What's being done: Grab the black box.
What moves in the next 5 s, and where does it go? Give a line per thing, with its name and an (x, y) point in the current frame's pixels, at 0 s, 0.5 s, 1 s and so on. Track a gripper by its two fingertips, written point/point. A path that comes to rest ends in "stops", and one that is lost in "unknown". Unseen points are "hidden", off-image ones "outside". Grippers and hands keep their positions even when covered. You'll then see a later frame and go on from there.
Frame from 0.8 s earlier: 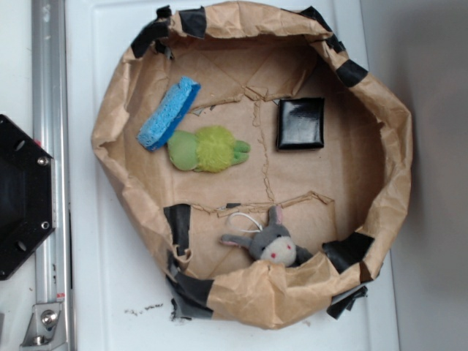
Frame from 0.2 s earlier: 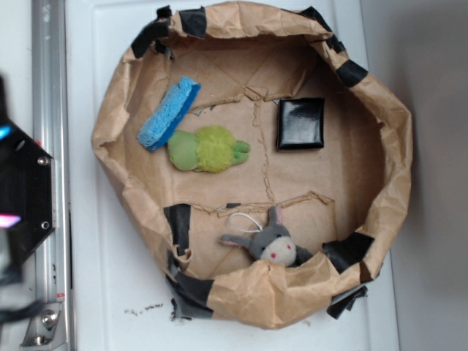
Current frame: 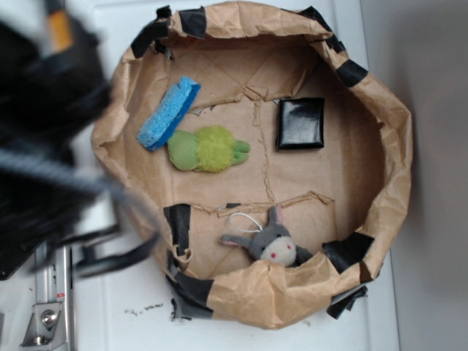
gray plush donkey: (275, 246) (275, 246) (275, 246) (275, 246) (275, 246) (275, 246) (275, 246) (275, 246) (275, 246) (266, 253) (257, 256)
robot gripper: (77, 223)/(69, 132) (237, 197)/(228, 119) (269, 192)/(260, 117) (272, 200)/(266, 124) (281, 201)/(282, 124) (302, 160)/(297, 97) (306, 151)/(300, 91) (305, 154)/(299, 94) (315, 157)/(309, 97) (275, 211)/(283, 152) (250, 233)/(263, 176)

